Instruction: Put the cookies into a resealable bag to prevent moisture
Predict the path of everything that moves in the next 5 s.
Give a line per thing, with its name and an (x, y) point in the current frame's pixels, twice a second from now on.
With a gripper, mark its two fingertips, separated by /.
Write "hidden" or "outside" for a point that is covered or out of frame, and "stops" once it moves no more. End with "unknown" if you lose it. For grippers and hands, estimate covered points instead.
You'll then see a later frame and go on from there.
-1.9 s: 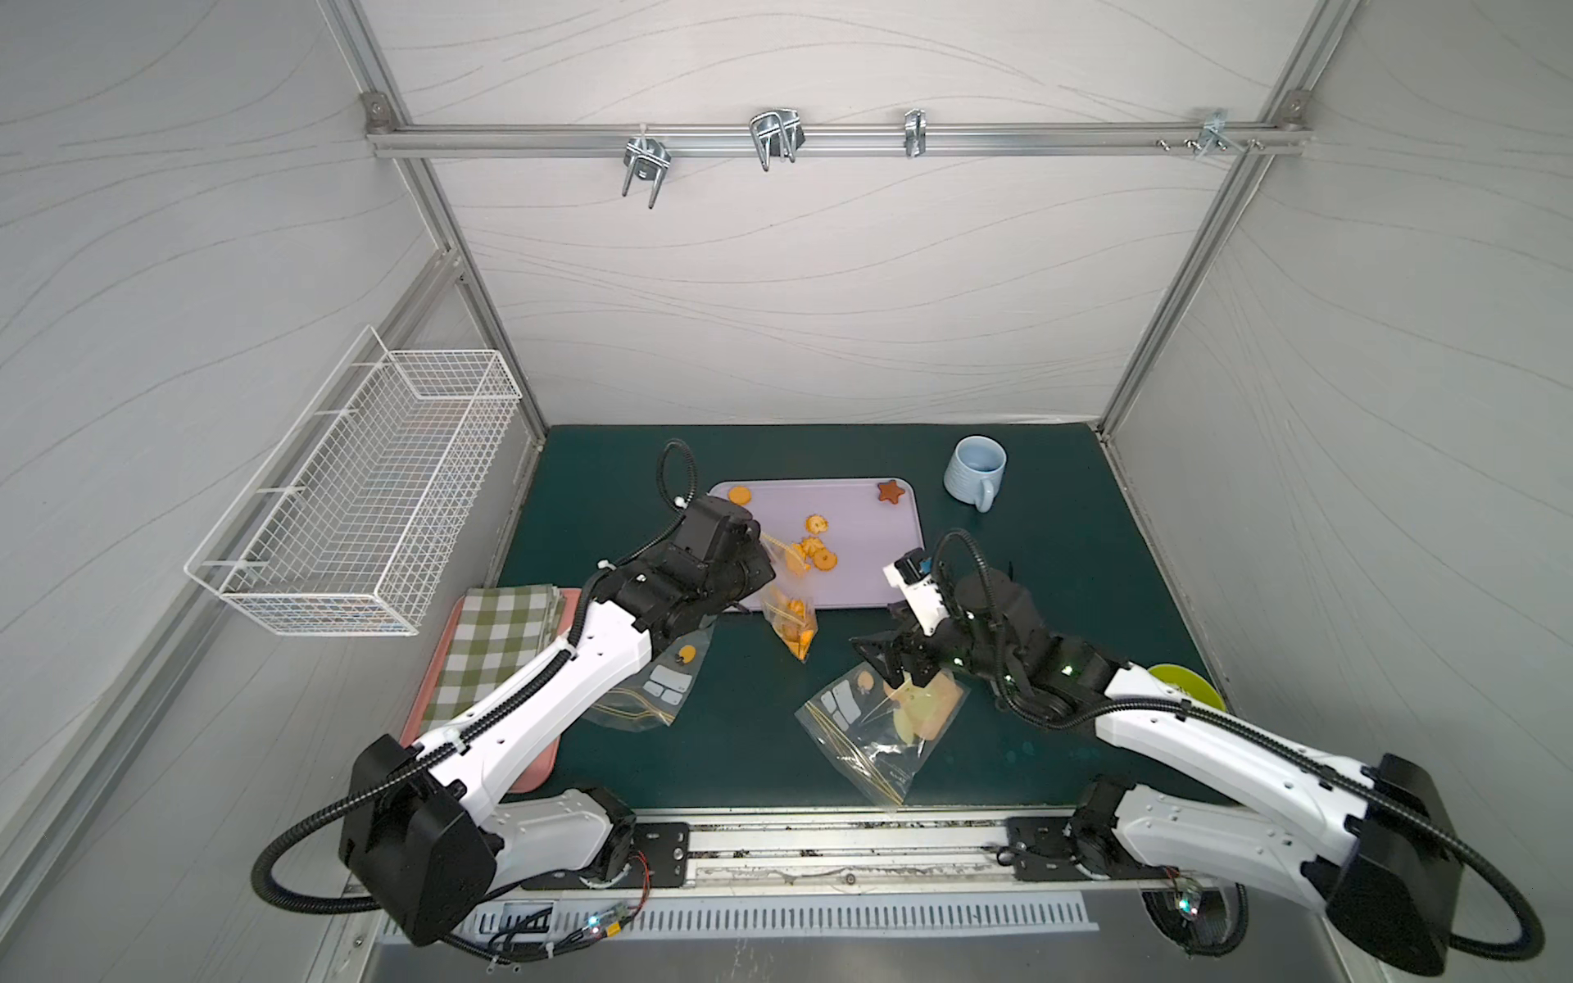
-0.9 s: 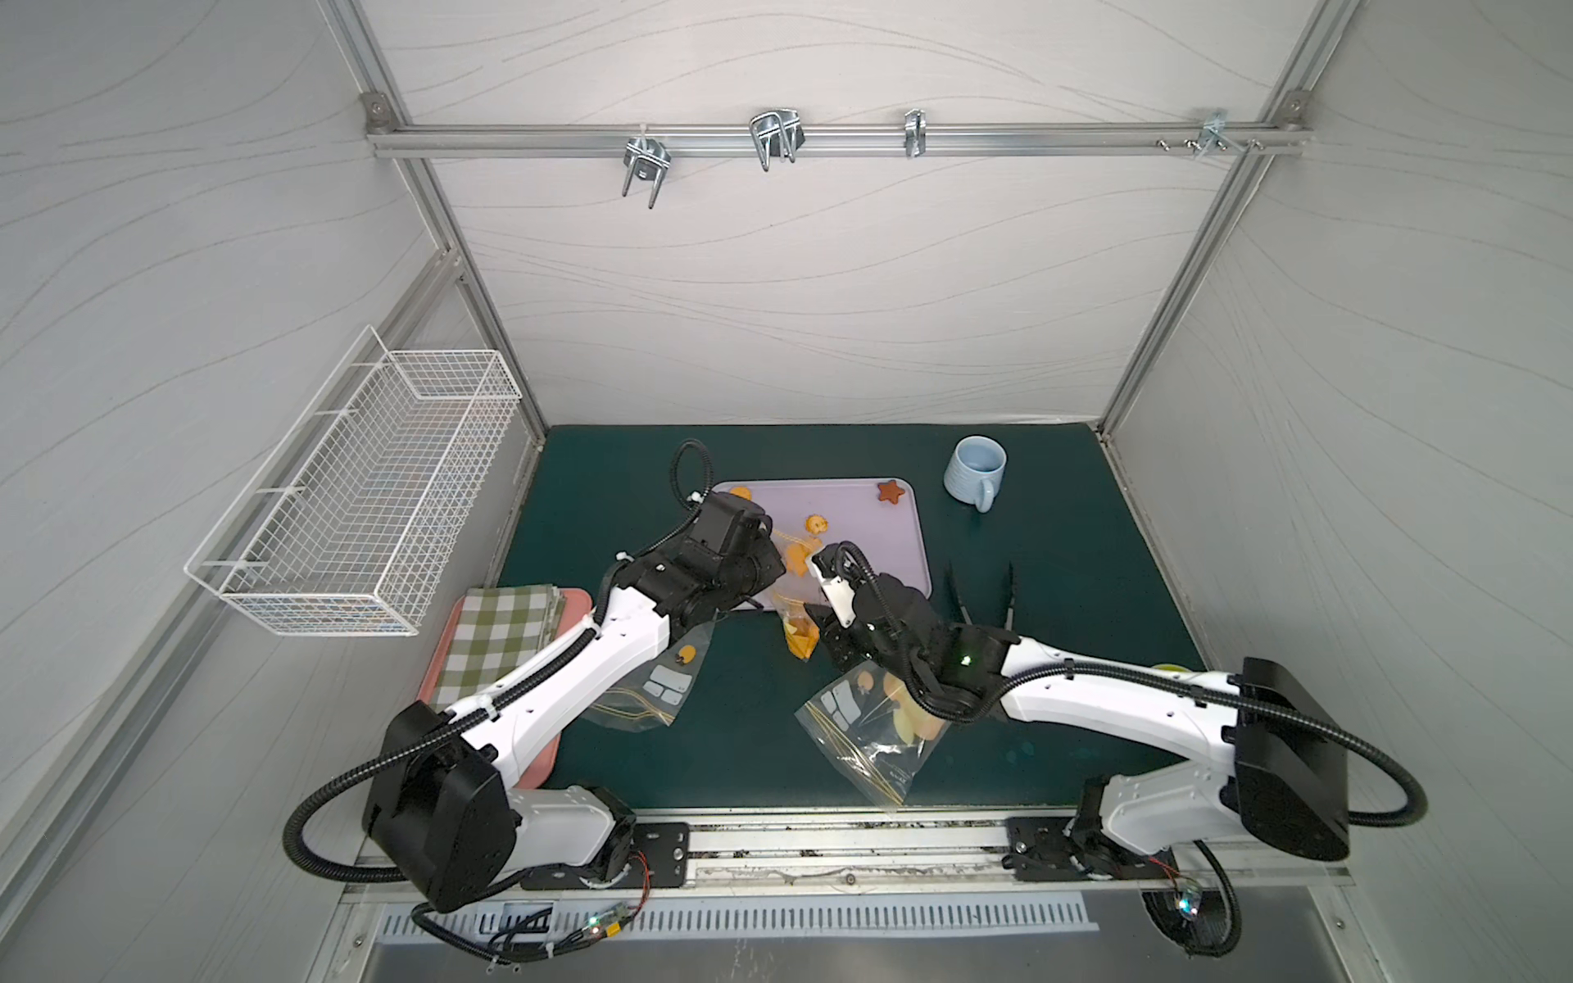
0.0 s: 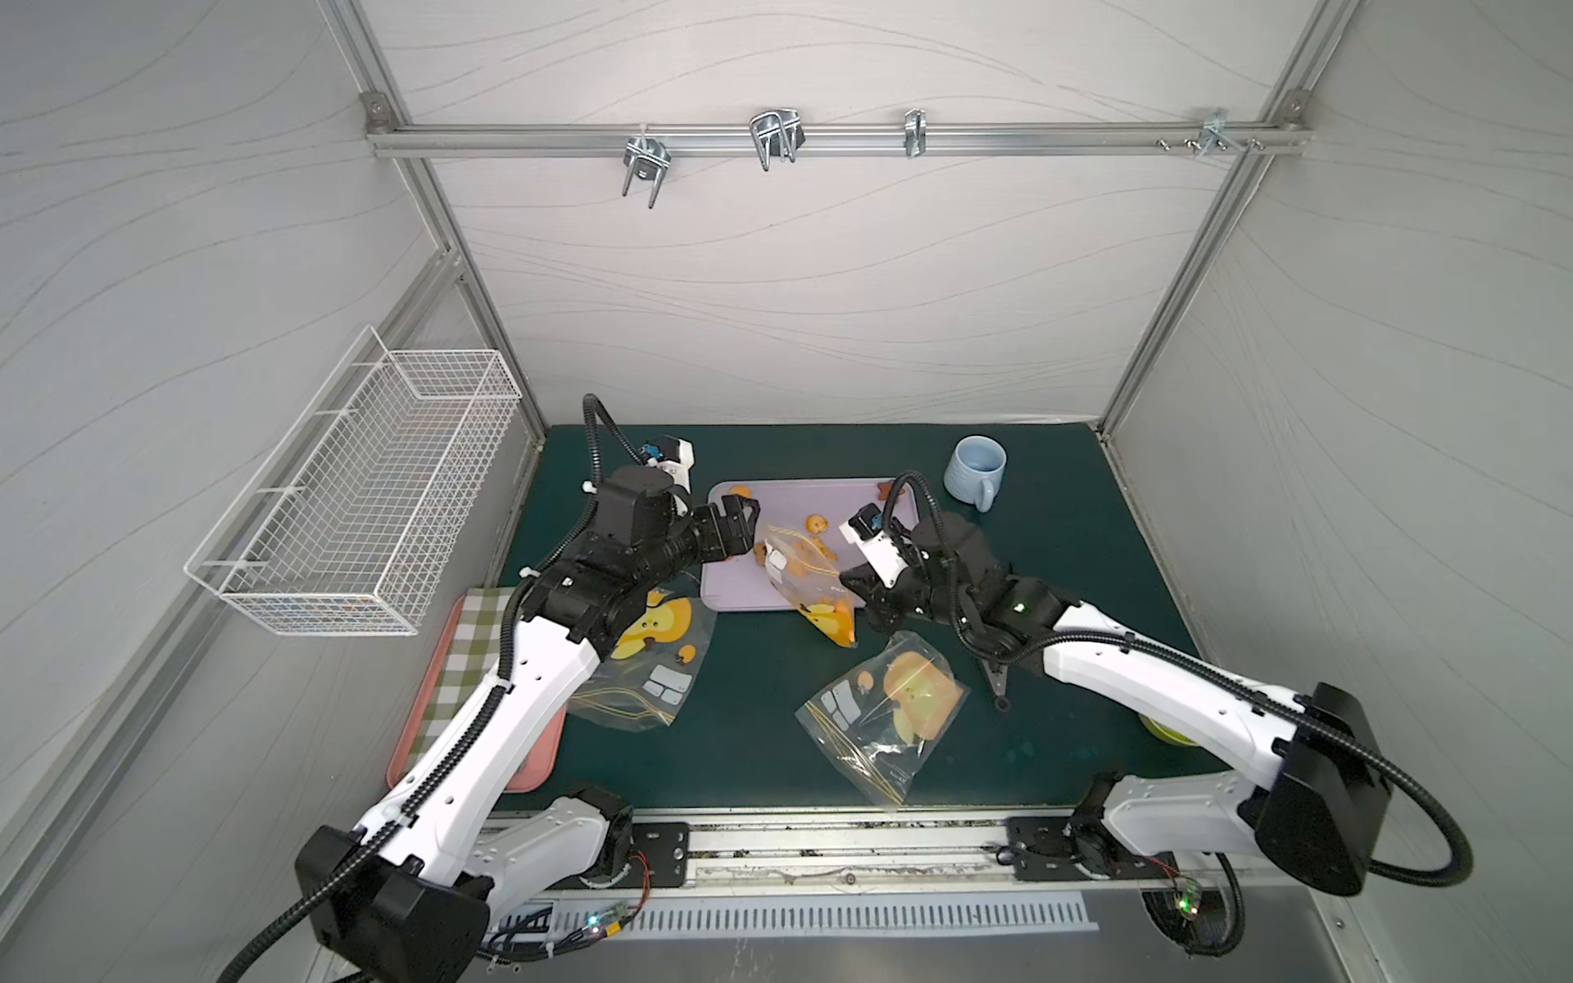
resealable bag with bright yellow duck print: (811, 582) (821, 581) (836, 596) (841, 623) (837, 636) stops
robot's left gripper: (701, 515)/(756, 507) (729, 503)/(776, 537) (789, 504)/(815, 561) (848, 541)/(861, 601) (872, 590)/(874, 608) (865, 590)/(867, 604) (861, 597)/(862, 597) (860, 598)/(860, 599) (860, 598)/(860, 599) (859, 598)/(859, 599) (865, 588)/(868, 614)
robot's right gripper: (843, 577)/(844, 576) (864, 542)/(864, 542) (887, 562)/(887, 562) (892, 590)/(892, 590) (891, 593)/(891, 593) (893, 591)/(893, 590) (892, 610)/(895, 580) (888, 633)/(897, 571) (874, 599)/(877, 578) (877, 590)/(877, 587) (873, 592)/(873, 592)

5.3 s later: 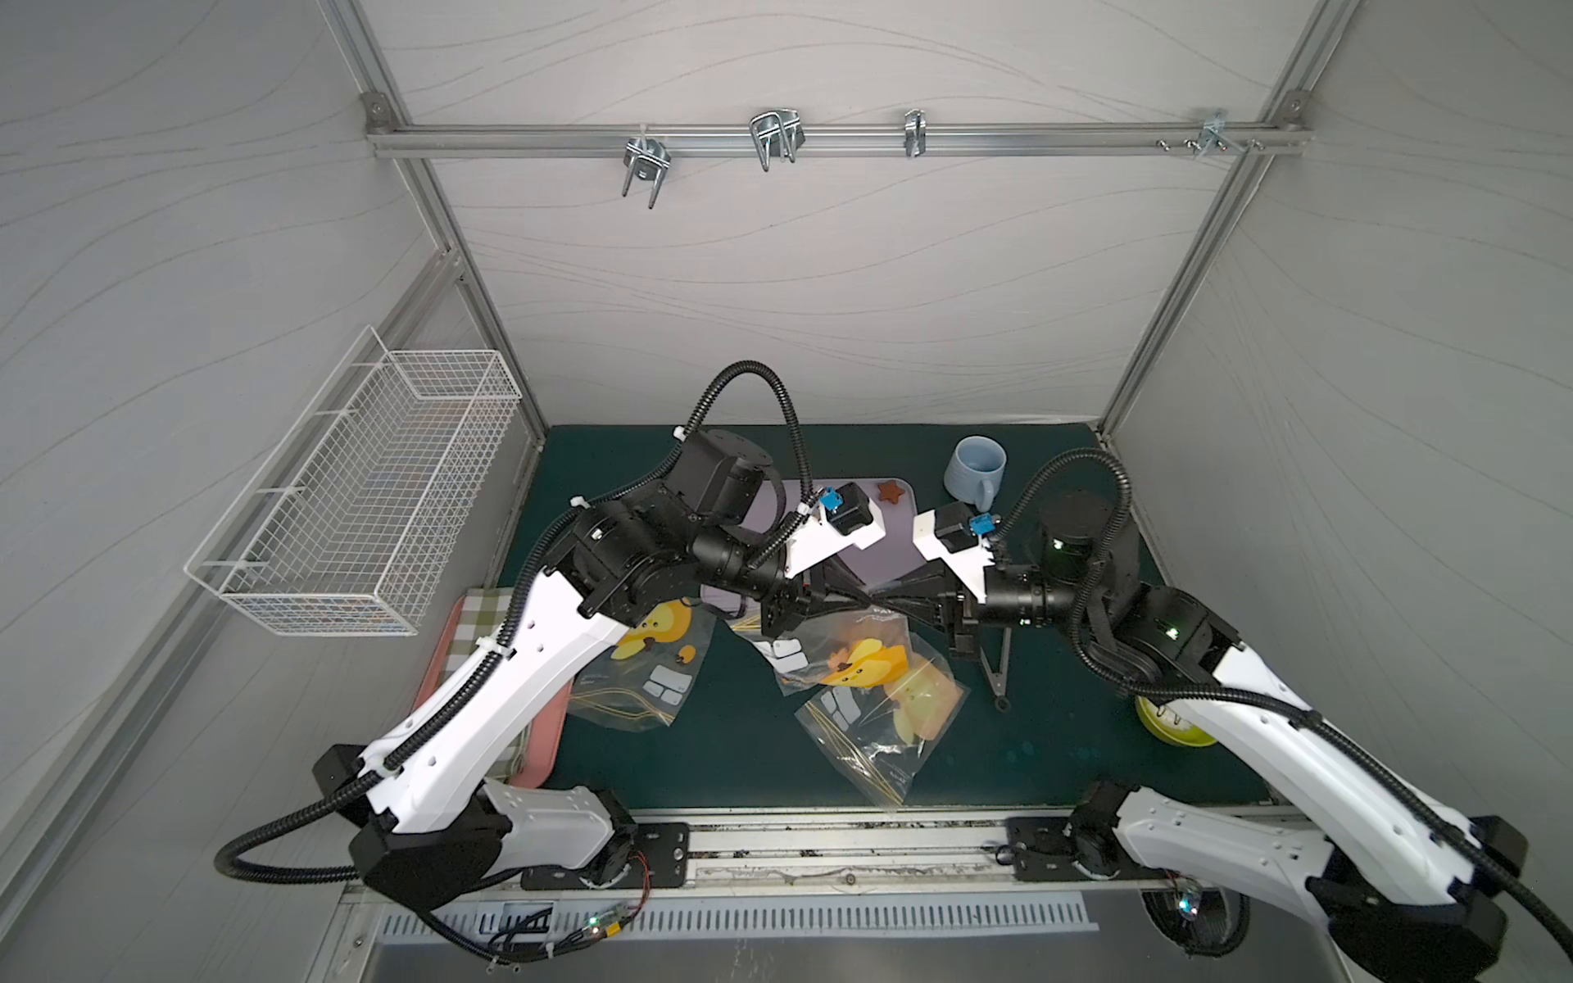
resealable bag with bright yellow duck print: (831, 644) (831, 644) (837, 639) (845, 639) (856, 638) (869, 635) (875, 636) (887, 632) (898, 630) (907, 625) (915, 622)
robot's right gripper: (872, 593)/(872, 593) (873, 593)/(873, 592) (876, 590)/(876, 590) (879, 586)/(879, 586) (890, 584)/(890, 584) (900, 585)/(901, 585) (911, 585)/(911, 585) (923, 584)/(923, 583) (938, 581)/(938, 581) (945, 576)/(945, 576) (958, 572)/(959, 572)

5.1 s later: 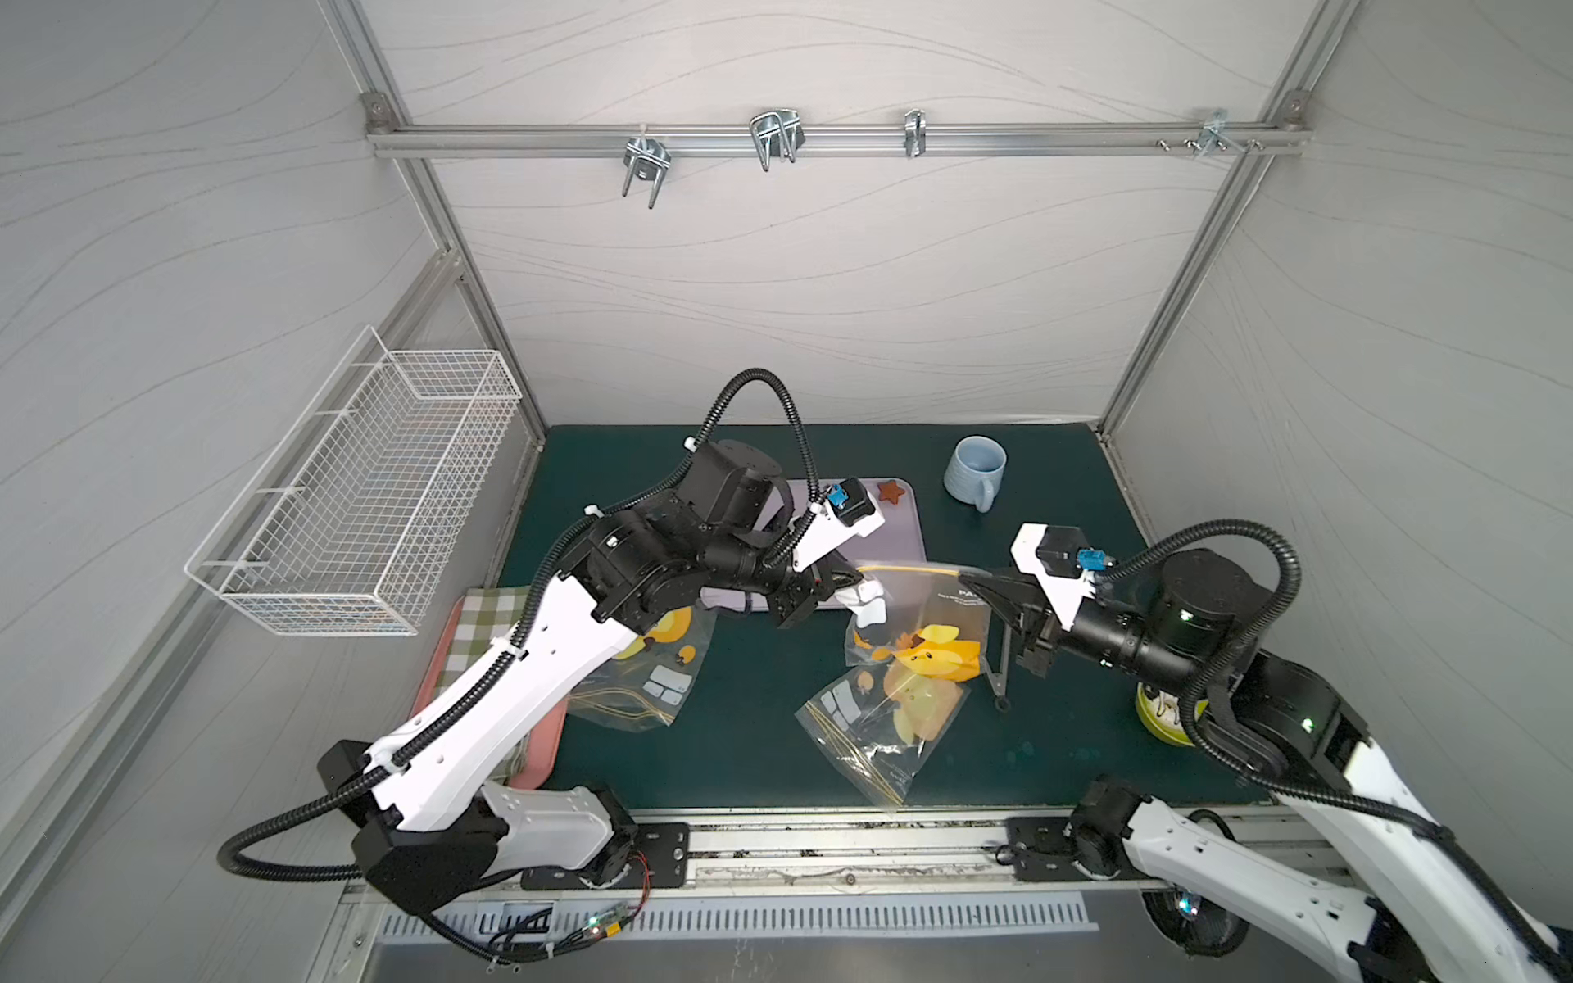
robot's left gripper: (858, 576)/(858, 576) (852, 575)/(852, 576) (849, 568)/(850, 570) (848, 568)/(848, 569) (844, 564)/(847, 572) (842, 537)/(863, 594) (890, 566)/(899, 611) (895, 594)/(896, 597) (894, 586)/(895, 590) (884, 581)/(886, 589) (877, 577)/(878, 583)
robot's right gripper: (961, 572)/(961, 572) (969, 567)/(969, 567) (978, 565)/(979, 565) (981, 565)/(981, 565) (981, 564)/(982, 564) (956, 579)/(956, 578) (908, 590)/(908, 589) (906, 592)/(906, 591) (932, 585)/(932, 585) (950, 582)/(950, 582) (967, 579)/(967, 579)

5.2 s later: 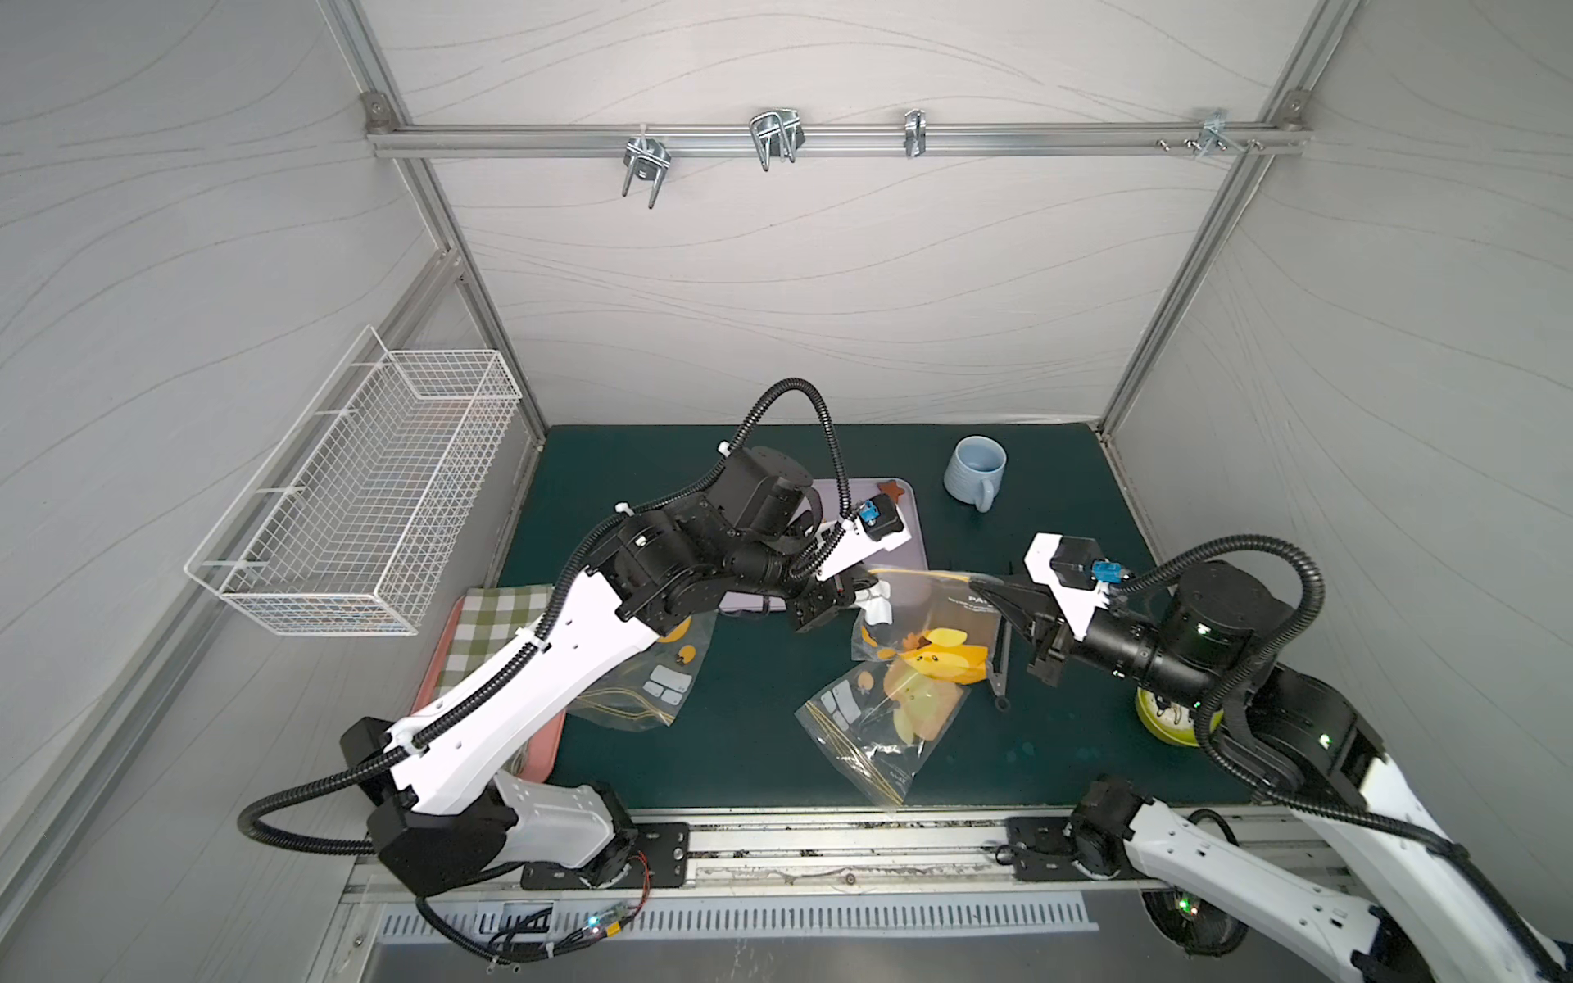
resealable bag with bright yellow duck print: (924, 624) (931, 621) (940, 612) (986, 555) (1057, 511) (1069, 534) (1082, 542) (1084, 553) stops
robot's left gripper: (873, 579)/(874, 582) (855, 568)/(860, 582) (851, 571)/(852, 574) (785, 523)/(840, 562) (750, 543)/(810, 554) (760, 574)/(817, 579) (702, 592)/(763, 583) (635, 618)/(673, 573) (631, 600)/(670, 558) stops
robot's right gripper: (969, 578)/(970, 578) (976, 575)/(977, 574) (985, 571)/(985, 570) (1037, 520)/(1037, 520) (1085, 476)/(1085, 476) (1110, 521)/(1141, 539) (934, 536)/(994, 527) (837, 764)/(865, 701) (833, 762)/(860, 705) (845, 726)/(853, 713) (844, 716)/(868, 684)

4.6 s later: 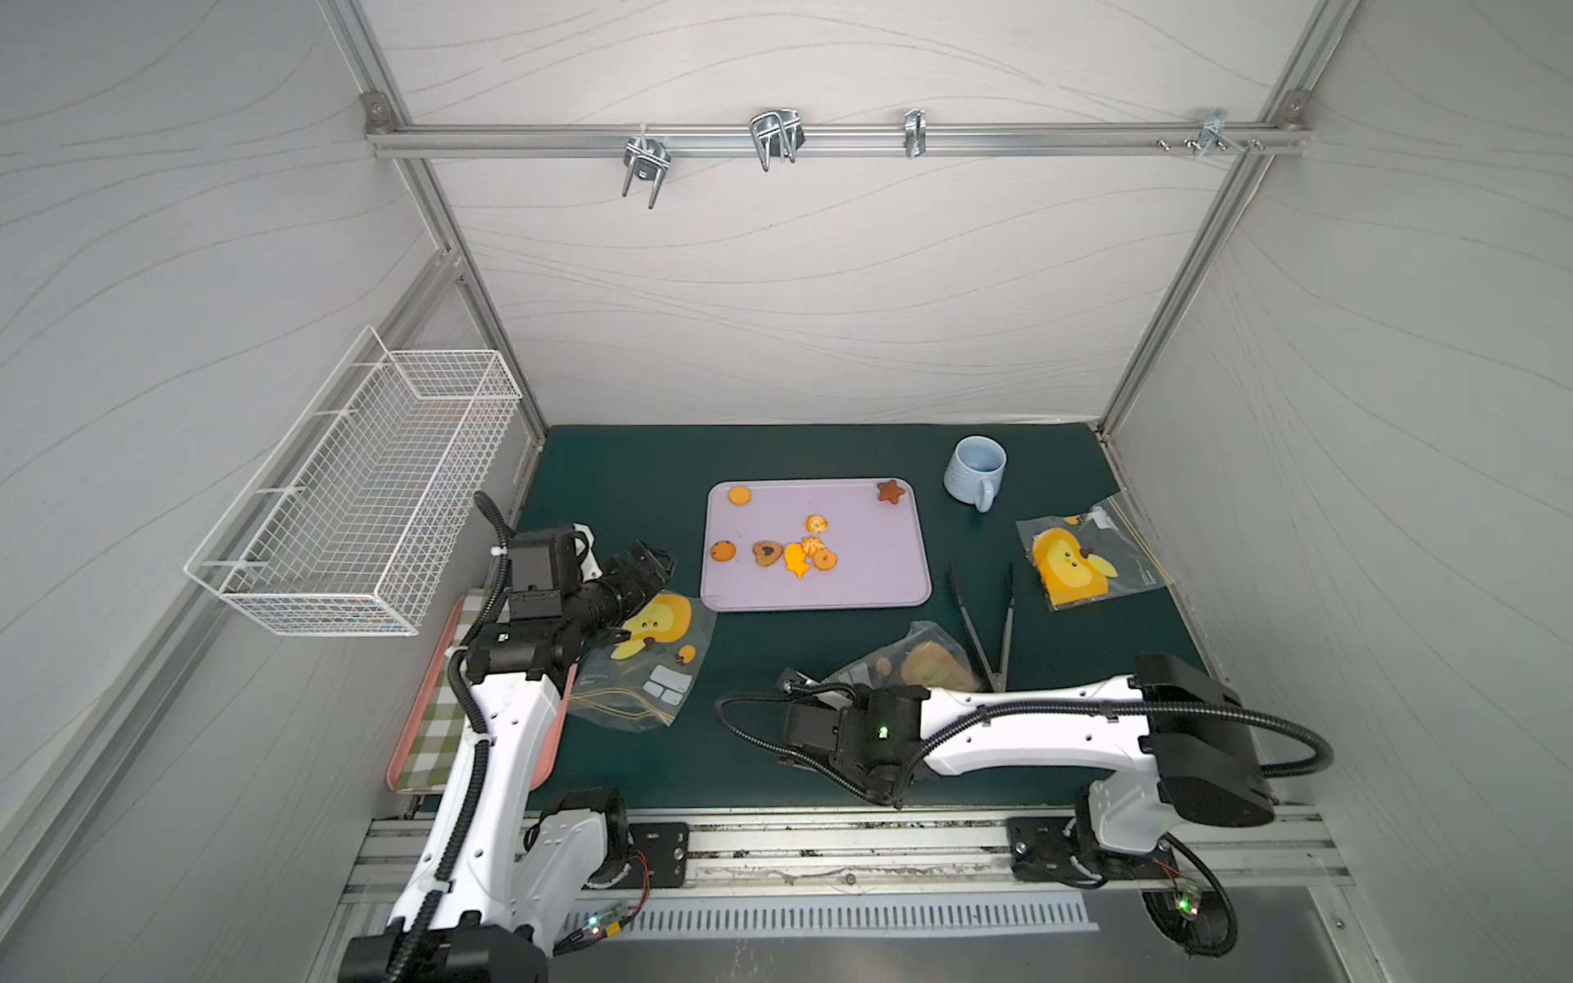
resealable bag with pale yellow print: (897, 698) (892, 693) (900, 700) (900, 698) (907, 651) (870, 619) (861, 611) (851, 606) (841, 602) (789, 541) hidden
robot's left gripper: (632, 599)/(673, 559) (632, 602)/(674, 563) (632, 602)/(674, 563) (634, 602)/(676, 563) (689, 593)/(736, 572) (780, 600)/(821, 597) (799, 604)/(833, 605) (806, 590)/(821, 591) (798, 578)/(799, 578) (756, 524)/(757, 524) (614, 466)/(615, 466)
robot's right gripper: (849, 717)/(850, 715) (838, 730)/(868, 688) (847, 744)/(870, 703) (865, 718)/(865, 718) (883, 646)/(883, 646) (852, 602)/(852, 602) (852, 585)/(852, 585) (851, 576)/(851, 576) (869, 580)/(869, 580) (876, 553)/(926, 552) (960, 605)/(1018, 616)

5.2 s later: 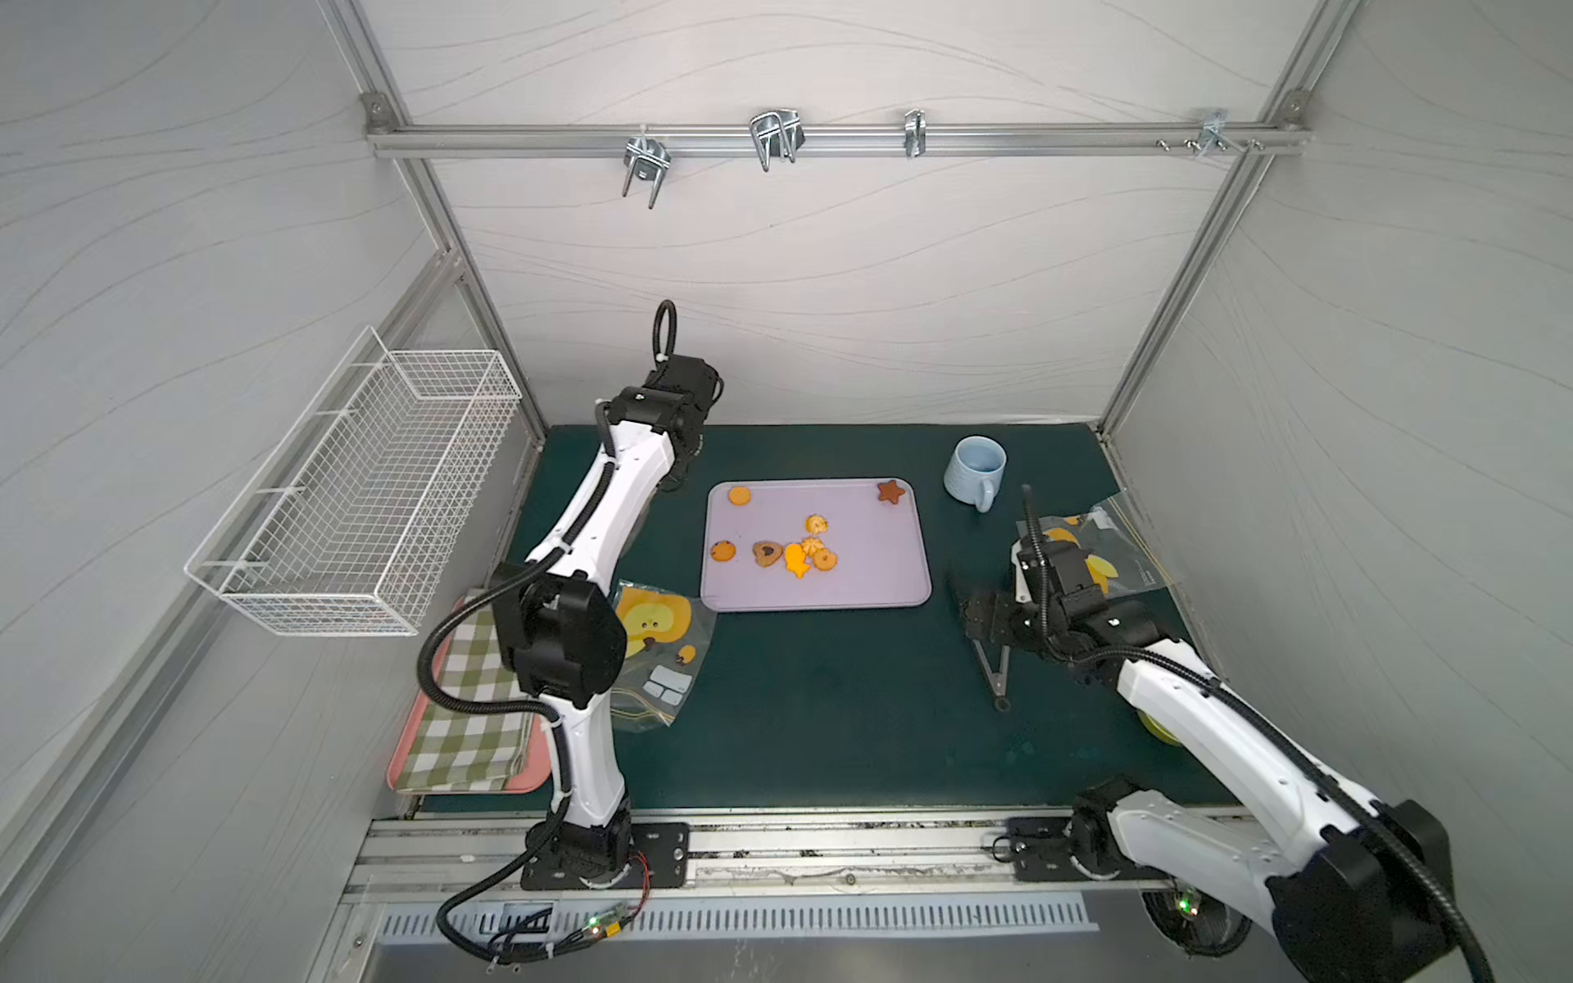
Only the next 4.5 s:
resealable bag with pale yellow print: hidden (660, 514) (666, 520) (676, 522) (681, 520) (684, 517) (687, 515) (692, 511) stops
black tongs: (988, 634) (988, 634) (988, 634) (985, 634) (978, 634) (975, 633) (975, 630) (980, 610) (950, 559) (907, 521)
robot's left gripper: (632, 465)/(633, 465) (675, 487)/(675, 487) (694, 499)/(694, 499) (703, 500)/(704, 500) (706, 500)/(707, 500) stops
robot's right gripper: (967, 609)/(1026, 621) (972, 642)/(1032, 652) (969, 644)/(1029, 654) (963, 648)/(1020, 661) (961, 643)/(1006, 649) (950, 633)/(993, 639) (954, 630)/(987, 635) (970, 604)/(1000, 608) (941, 581)/(966, 578) (895, 520)/(917, 517)

